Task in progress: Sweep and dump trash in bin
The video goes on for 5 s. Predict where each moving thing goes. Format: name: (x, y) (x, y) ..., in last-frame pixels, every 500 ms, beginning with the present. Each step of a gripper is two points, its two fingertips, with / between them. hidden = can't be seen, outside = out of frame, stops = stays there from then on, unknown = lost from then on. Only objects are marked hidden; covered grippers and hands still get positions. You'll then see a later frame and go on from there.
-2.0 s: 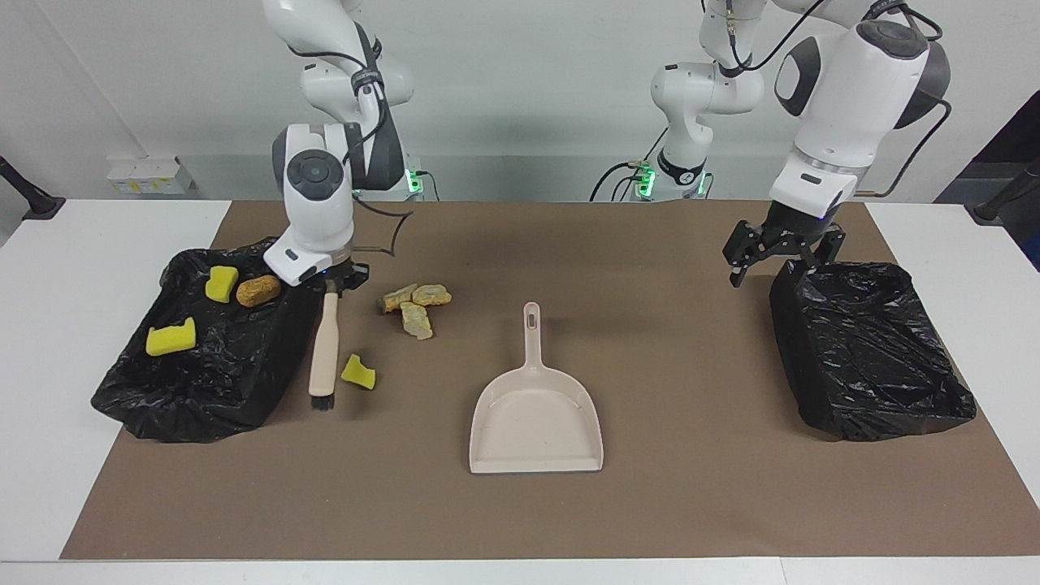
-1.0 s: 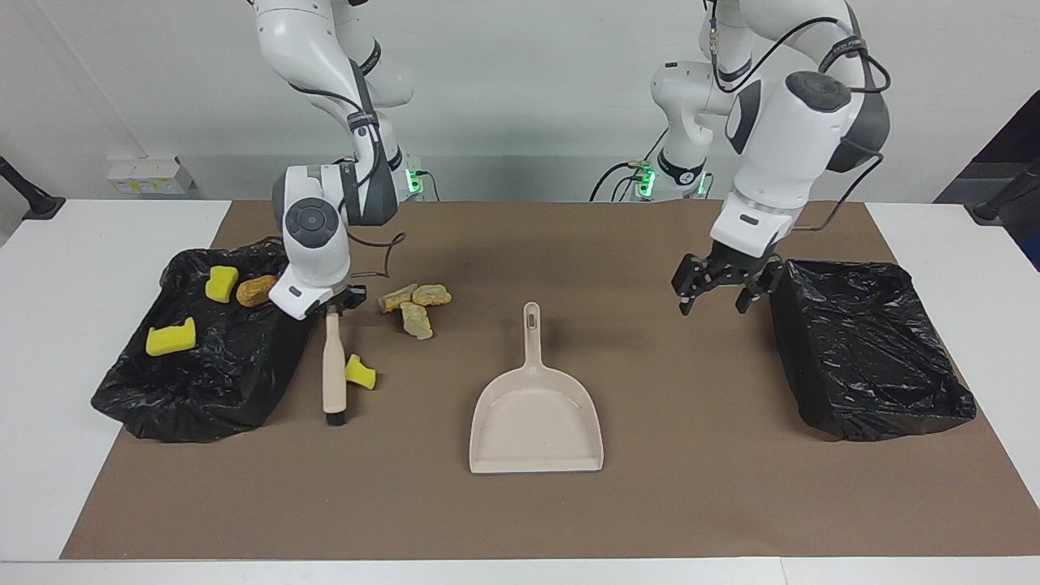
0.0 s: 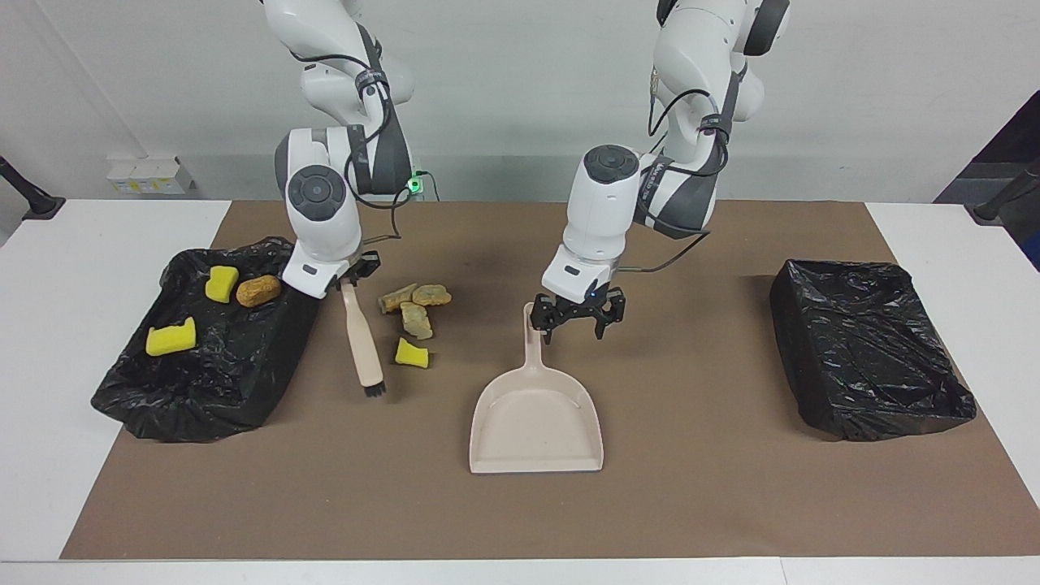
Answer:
beige hand brush: (361, 338) (354, 311) (367, 285) (387, 282) (409, 292) (422, 295) (430, 291) (445, 282) (477, 275) (509, 270) (519, 273)
beige dustpan: (535, 411) (535, 411) (535, 411) (535, 411) (555, 419) (589, 405) (602, 366) (608, 321) (583, 300) stops
long bread slice: (398, 299) (399, 299) (399, 299) (404, 300) (422, 309) (435, 314) (444, 313) (461, 305) (498, 296) (529, 299) (533, 307)
striped croissant piece: (431, 294) (431, 294) (431, 294) (435, 295) (453, 301) (466, 305) (472, 303) (488, 298) (519, 285) (536, 275) (541, 290)
pale bread chunk: (416, 320) (416, 320) (416, 320) (419, 322) (429, 334) stops
robot's left gripper: (549, 342)/(597, 337) (525, 343)/(570, 339) (520, 342)/(565, 338) (516, 341)/(552, 339) (543, 352)/(559, 352) (600, 330)/(617, 332) (642, 291)/(657, 298) (663, 266)/(674, 276) (635, 253)/(643, 263) stops
robot's right gripper: (339, 286)/(352, 283) (349, 253)/(362, 255) (388, 229)/(398, 233) (413, 240)/(423, 244) (437, 252)/(447, 256) (446, 255)/(455, 260) (453, 250)/(463, 254) (461, 239)/(472, 243) (482, 231)/(493, 232) (512, 224)/(523, 224) (524, 221)/(536, 220)

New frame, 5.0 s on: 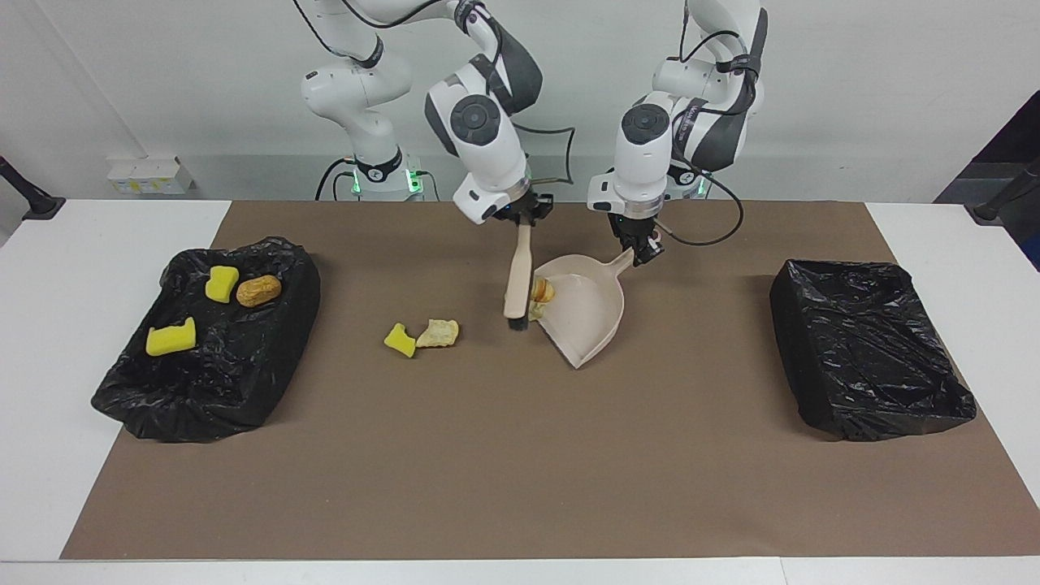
beige hand brush: (520, 273) (428, 321) (373, 345) (445, 325) (512, 302) (535, 292) (492, 301) (492, 284) (497, 264) (513, 249) (536, 255)
beige dustpan: (582, 304) (583, 309) (583, 309) (583, 309) (583, 309) (583, 309) (583, 309) (583, 309) (585, 313) (633, 324) (728, 327)
yellow sponge piece: (400, 341) (400, 341) (400, 341) (465, 328) (531, 310) (571, 304) (565, 305) (565, 305) (567, 311) (614, 328) (708, 338)
long bread slice: (533, 307) (511, 326) (510, 327) (530, 324) (567, 332) (587, 345) (587, 345) (587, 345) (591, 349) (650, 363) (759, 369)
striped croissant piece: (541, 291) (538, 294) (538, 294) (538, 294) (565, 291) (580, 291) (580, 291) (580, 291) (583, 295) (625, 306) (709, 311)
pale bread chunk: (437, 333) (437, 333) (437, 333) (491, 321) (551, 311) (588, 318) (585, 318) (585, 318) (589, 323) (641, 334) (740, 338)
robot's left gripper: (627, 256)/(637, 265) (630, 262)/(639, 271) (630, 262)/(639, 271) (629, 262)/(639, 271) (629, 263)/(639, 271) (629, 263)/(639, 271) (629, 263)/(639, 271) (629, 263)/(639, 271) (629, 263)/(639, 271) (659, 275)/(673, 282) (742, 255)/(759, 259)
robot's right gripper: (520, 224)/(532, 223) (428, 269)/(441, 270) (364, 296)/(377, 295) (435, 280)/(447, 280) (506, 254)/(517, 252) (520, 246)/(532, 242) (471, 259)/(483, 257) (479, 240)/(490, 238) (482, 221)/(494, 220) (501, 202)/(512, 202) (526, 219)/(537, 218)

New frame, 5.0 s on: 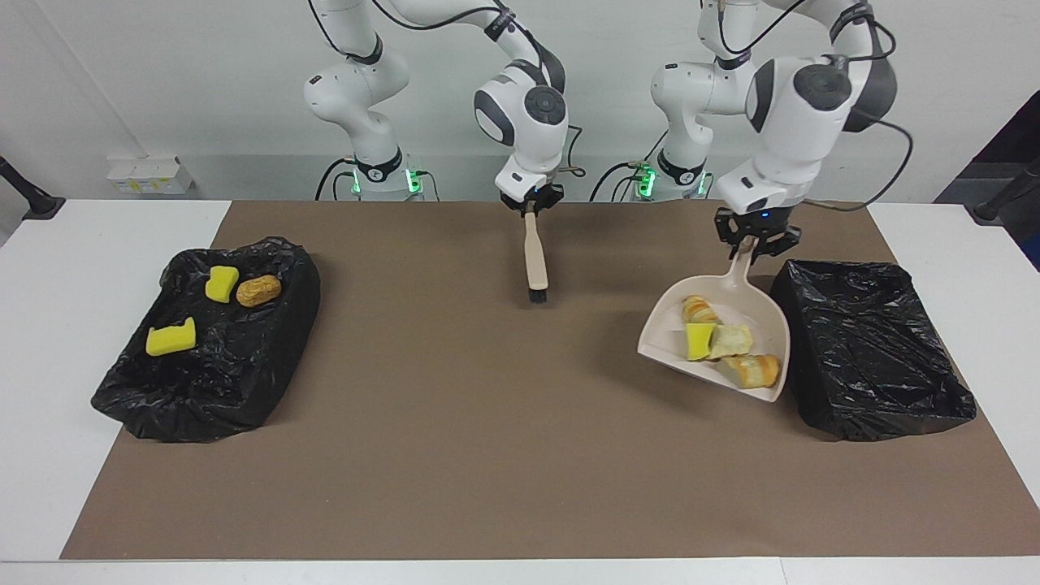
beige hand brush: (535, 253) (554, 266) (559, 259) stops
beige dustpan: (718, 328) (828, 314) (901, 282) (922, 290) (938, 289) (939, 292) (952, 294) (969, 305) (942, 334) (894, 352) (817, 362)
yellow sponge piece: (699, 340) (804, 327) (878, 292) (891, 300) (888, 304) (840, 304) (834, 302) stops
long bread slice: (749, 370) (864, 353) (938, 321) (950, 331) (945, 334) (903, 392) stops
striped croissant piece: (700, 312) (796, 298) (870, 266) (896, 274) (902, 278) (877, 293) (883, 296) (874, 320) (847, 333) hidden hidden
pale bread chunk: (730, 340) (841, 324) (914, 292) (929, 303) (922, 307) (869, 317) (861, 320) (847, 331) (847, 369) hidden hidden
robot's left gripper: (736, 257)/(753, 262) (821, 237)/(840, 240) (906, 207)/(926, 211) (942, 215)/(963, 220) (973, 213)/(994, 218) (985, 213)/(1005, 219) (1009, 210)/(1028, 218) (1034, 211)/outside (1013, 242)/(1035, 250) (951, 269)/(975, 275) (834, 277)/(857, 281)
robot's right gripper: (524, 216)/(534, 216) (540, 227)/(553, 226) (520, 220)/(561, 218) (464, 216)/(512, 212) (371, 240)/(424, 230) (280, 247)/(336, 246) (223, 233)/(279, 234) (226, 220)/(284, 221) stops

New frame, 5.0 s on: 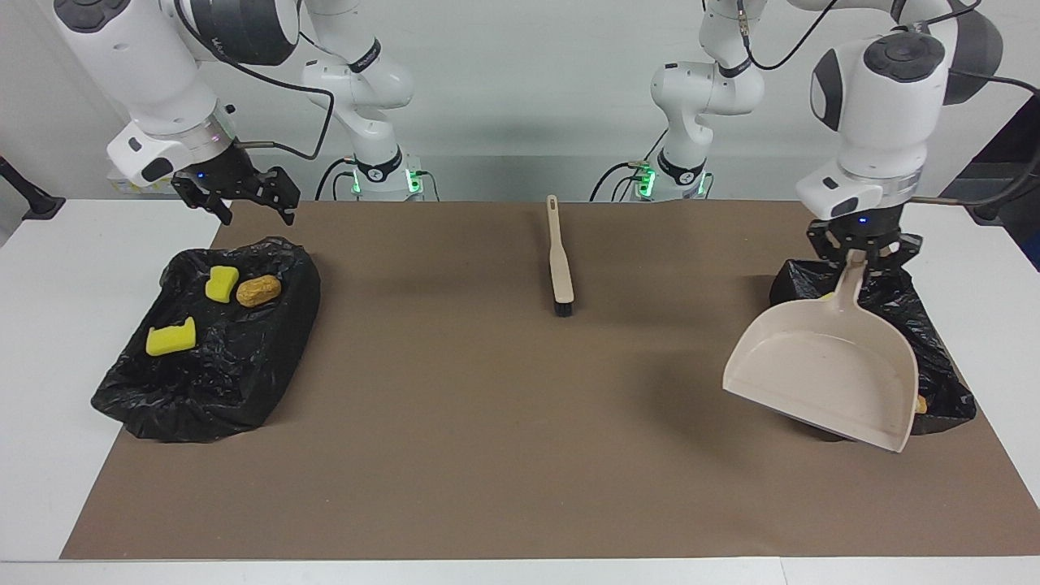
beige dustpan: (827, 362) (721, 359) (634, 364) (585, 390) (568, 391) (564, 388) stops
robot's left gripper: (843, 277)/(866, 281) (745, 280)/(765, 285) (644, 286)/(661, 290) (587, 320)/(603, 322) (568, 323)/(583, 325) (554, 323)/(568, 324) (547, 323)/(573, 324) (548, 316)/(592, 317) (585, 308)/(631, 306) (695, 274)/(746, 274) (765, 248)/(818, 251)

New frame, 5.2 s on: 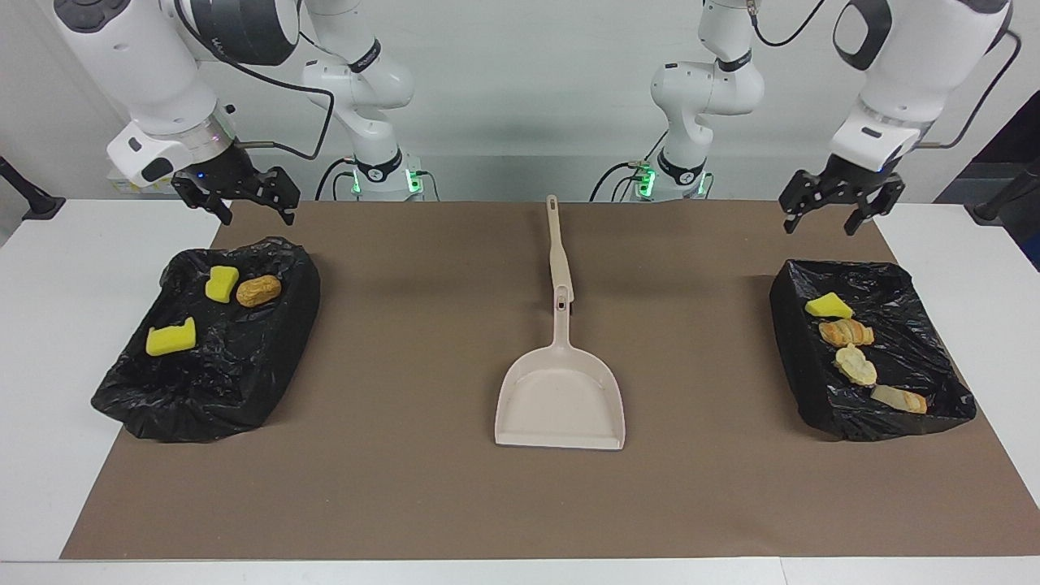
robot's left gripper: (793, 228)/(849, 229) (838, 200)/(898, 201) (809, 198)/(871, 202) (814, 198)/(875, 199) (815, 197)/(876, 199) (806, 197)/(867, 200) (798, 196)/(859, 200) (803, 197)/(864, 199) (809, 198)/(870, 199) (813, 197)/(874, 197) (807, 197)/(864, 197)

